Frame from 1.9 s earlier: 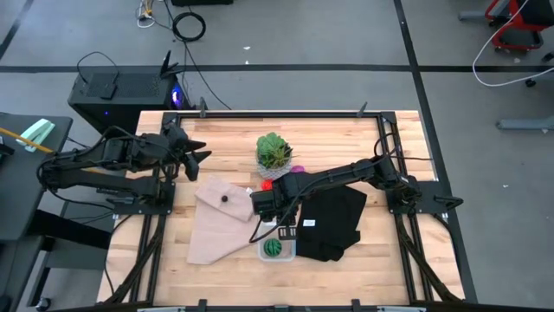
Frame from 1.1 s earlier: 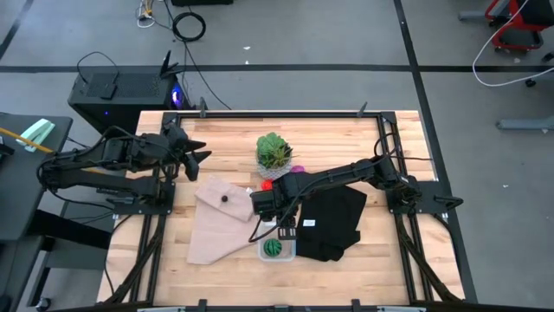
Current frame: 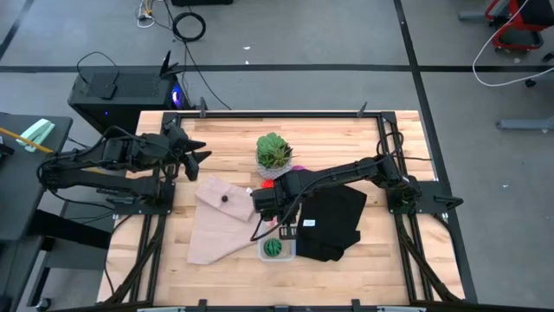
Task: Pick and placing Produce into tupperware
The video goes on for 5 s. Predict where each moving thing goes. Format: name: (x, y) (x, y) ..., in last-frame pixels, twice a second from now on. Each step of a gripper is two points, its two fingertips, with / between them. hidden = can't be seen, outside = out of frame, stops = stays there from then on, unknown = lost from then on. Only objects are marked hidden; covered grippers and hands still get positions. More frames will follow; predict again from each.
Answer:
robot's left gripper: (206, 144)/(211, 152) (206, 144)/(211, 152) (211, 146)/(216, 154) (232, 168)/(235, 177) (227, 174)/(228, 183) (230, 179)/(230, 188) (227, 189)/(226, 198) (227, 190)/(227, 202) stops
robot's right gripper: (283, 220)/(283, 218) (262, 182)/(262, 182) (294, 139)/(294, 139) (327, 137)/(327, 137) (329, 141)/(329, 141) stops

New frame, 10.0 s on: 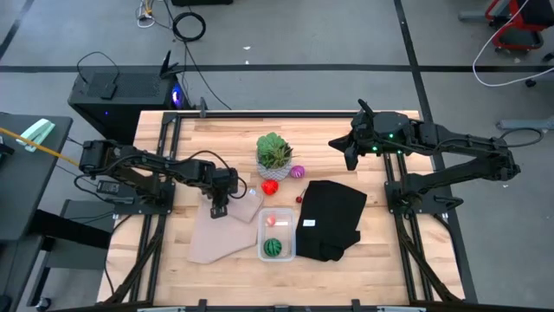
dark blueberry: hidden hidden (265, 195) hidden hidden hidden hidden hidden (278, 224) stops
robot's left gripper: (227, 198)/(228, 204) (242, 193)/(242, 199) (268, 190)/(267, 197) (277, 200)/(276, 207) (282, 205)/(282, 213) (283, 216)/(284, 223) (286, 212)/(286, 220) (286, 208)/(286, 218) (310, 192)/(311, 202) (303, 168)/(304, 174) (251, 155)/(252, 161)
robot's right gripper: (329, 143)/(329, 143) (329, 143)/(329, 143) (329, 143)/(329, 143) (332, 147)/(332, 146) (336, 148)/(336, 148) stops

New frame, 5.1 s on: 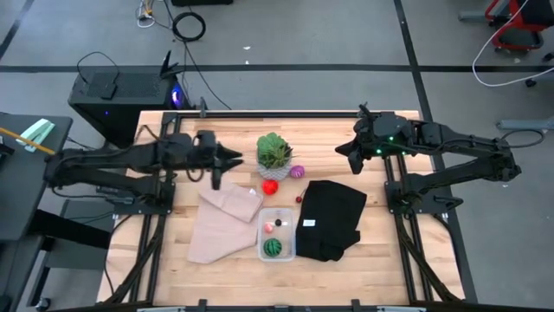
robot's left gripper: (243, 156)/(244, 162) (216, 178)/(216, 184) (216, 177)/(217, 183) (216, 174)/(217, 180) stops
robot's right gripper: (336, 150)/(336, 149) (322, 157)/(322, 157) (300, 158)/(301, 158) (315, 172)/(316, 170) (304, 201)/(304, 196) (304, 202)/(302, 192) (303, 203)/(301, 190) (301, 204)/(299, 192) stops

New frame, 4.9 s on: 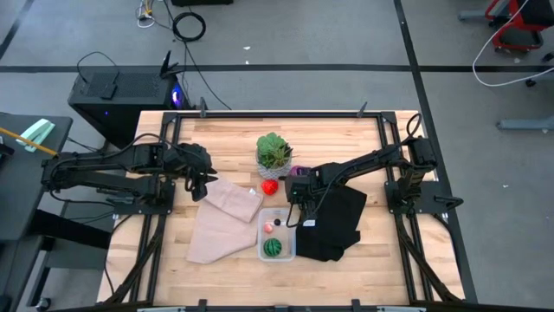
robot's right gripper: (298, 204)/(297, 192) (298, 205)/(298, 194) (298, 205)/(298, 194) (298, 205)/(298, 194) (299, 207)/(298, 196) (299, 206)/(299, 197) (297, 204)/(297, 197) (292, 200)/(292, 193) (279, 204)/(278, 197) (283, 224)/(279, 217) (285, 227)/(281, 221)

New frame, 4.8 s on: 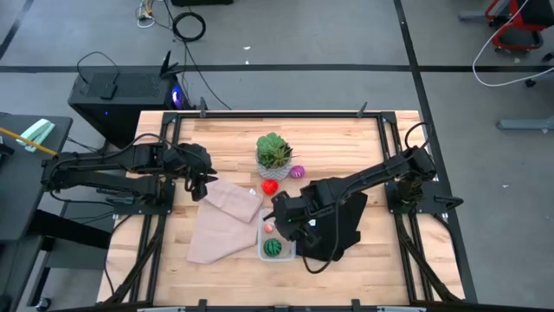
robot's right gripper: (287, 232)/(283, 225) (286, 227)/(281, 219) (290, 214)/(287, 206) (314, 174)/(315, 168) (344, 175)/(348, 171) (320, 180)/(324, 177) (317, 164)/(321, 162) (316, 166)/(319, 164) (304, 177)/(311, 166) (300, 180)/(311, 166) (295, 175)/(308, 161)

